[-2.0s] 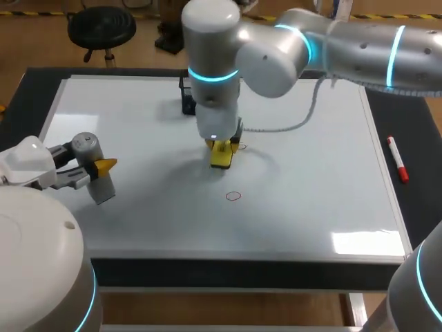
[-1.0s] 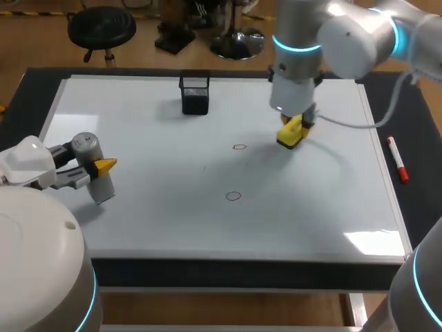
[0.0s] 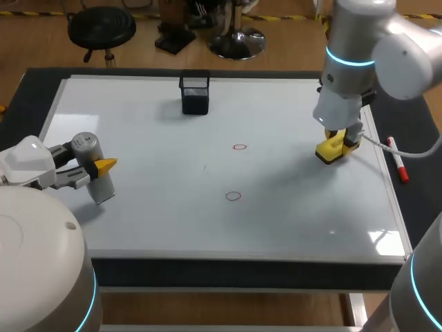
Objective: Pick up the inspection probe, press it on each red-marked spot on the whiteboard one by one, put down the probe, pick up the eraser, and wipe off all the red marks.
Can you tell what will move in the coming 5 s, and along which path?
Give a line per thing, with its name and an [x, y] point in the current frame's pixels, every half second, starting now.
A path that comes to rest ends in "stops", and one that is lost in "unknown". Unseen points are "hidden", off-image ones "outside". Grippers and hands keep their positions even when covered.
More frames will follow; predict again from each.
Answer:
silver can-shaped inspection probe: [94, 168] [94, 168] [106, 154] [126, 131] [164, 114] [203, 110] [225, 111] [230, 114] [235, 117] stops
robot's left gripper: [99, 150] [99, 150] [105, 144] [133, 115] [175, 98] [214, 96] [242, 100] [250, 102] [249, 107] stops

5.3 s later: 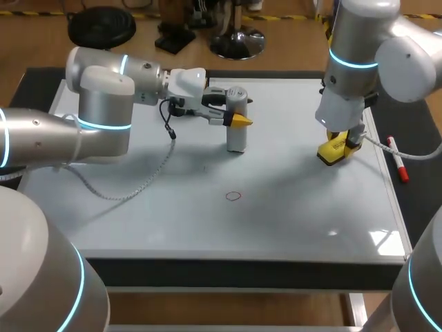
silver can-shaped inspection probe: [236, 119] [238, 115] [238, 80] [238, 54] [238, 28] stops
yellow whiteboard eraser: [337, 149] [337, 149] [337, 149] [337, 149] [337, 149] [337, 149] [337, 149] [333, 150] [314, 149] [273, 146] [240, 146]
robot's left gripper: [247, 109] [248, 103] [249, 69] [249, 33] [248, 15] stops
robot's right gripper: [340, 147] [340, 147] [340, 147] [340, 147] [340, 147] [340, 147] [340, 147] [340, 147] [320, 146] [274, 142] [240, 140]

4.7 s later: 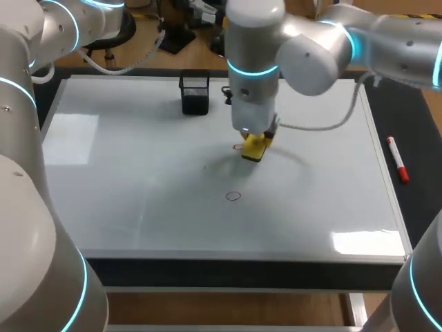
yellow whiteboard eraser: [256, 145] [230, 147] [230, 148] [230, 150] [243, 151] [256, 151] [283, 141] [311, 139] [328, 140] stops
robot's right gripper: [258, 140] [232, 142] [226, 143] [229, 146] [245, 147] [258, 149] [285, 136] [321, 134] [332, 139] stops

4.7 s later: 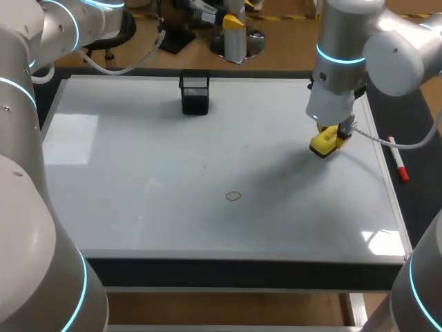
silver can-shaped inspection probe: [235, 26] [231, 39] [226, 53] [224, 72] [223, 101] [222, 129] [225, 144] [228, 158] [229, 165] [230, 167] [231, 168]
robot's left gripper: [245, 13] [241, 22] [235, 34] [229, 65] [229, 96] [231, 121] [233, 139] [236, 153] [238, 161] [241, 162] [241, 163]

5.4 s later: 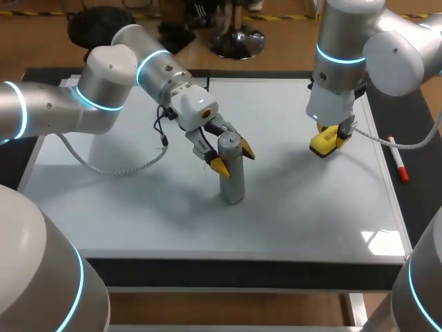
silver can-shaped inspection probe: [231, 168] [231, 168] [226, 162] [204, 147] [172, 127] [150, 119] [132, 113] [120, 110] stops
yellow whiteboard eraser: [329, 141] [329, 141] [329, 141] [329, 141] [329, 141] [329, 141] [329, 141] [329, 141] [324, 144] [303, 156] [267, 174]
robot's left gripper: [240, 162] [241, 162] [239, 159] [215, 140] [181, 121] [152, 110] [135, 105] [128, 103] stops
robot's right gripper: [332, 139] [332, 139] [332, 139] [332, 139] [332, 139] [332, 139] [332, 139] [332, 139] [331, 139] [308, 154] [270, 168]

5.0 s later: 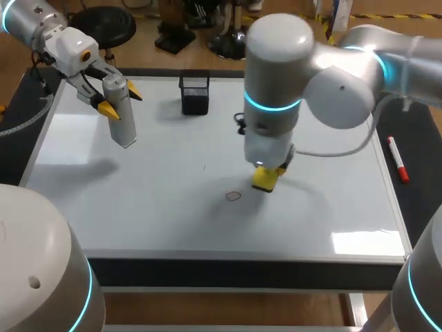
yellow whiteboard eraser: [267, 174] [236, 186] [221, 194] [221, 197] [232, 195] [242, 188] [250, 175] [258, 162] [264, 149] [265, 137] [266, 125]
robot's right gripper: [270, 168] [237, 179] [219, 190] [220, 193] [228, 190] [246, 189] [252, 184] [260, 154] [264, 150] [265, 147] [268, 122]

